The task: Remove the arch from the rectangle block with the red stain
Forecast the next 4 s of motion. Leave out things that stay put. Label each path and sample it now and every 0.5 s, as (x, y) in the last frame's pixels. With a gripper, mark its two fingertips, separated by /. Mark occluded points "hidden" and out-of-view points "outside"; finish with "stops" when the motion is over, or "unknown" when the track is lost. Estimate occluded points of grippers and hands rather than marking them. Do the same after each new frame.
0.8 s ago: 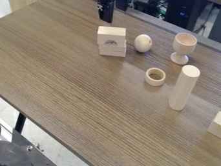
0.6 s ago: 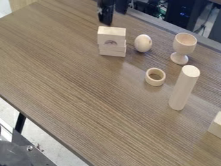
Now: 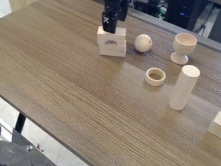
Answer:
wooden arch block: (112, 35) (112, 35) (112, 35) (113, 33) (119, 22) (125, 10) (127, 7) (120, 17) (114, 26)
black robot gripper: (109, 32)/(121, 19) (108, 31)/(117, 20) (109, 33)/(115, 22) (110, 33)/(115, 22) (116, 21)/(121, 14) (122, 9)/(127, 5) (123, 6)/(128, 3) (118, 16)/(123, 11) (112, 26)/(117, 19)

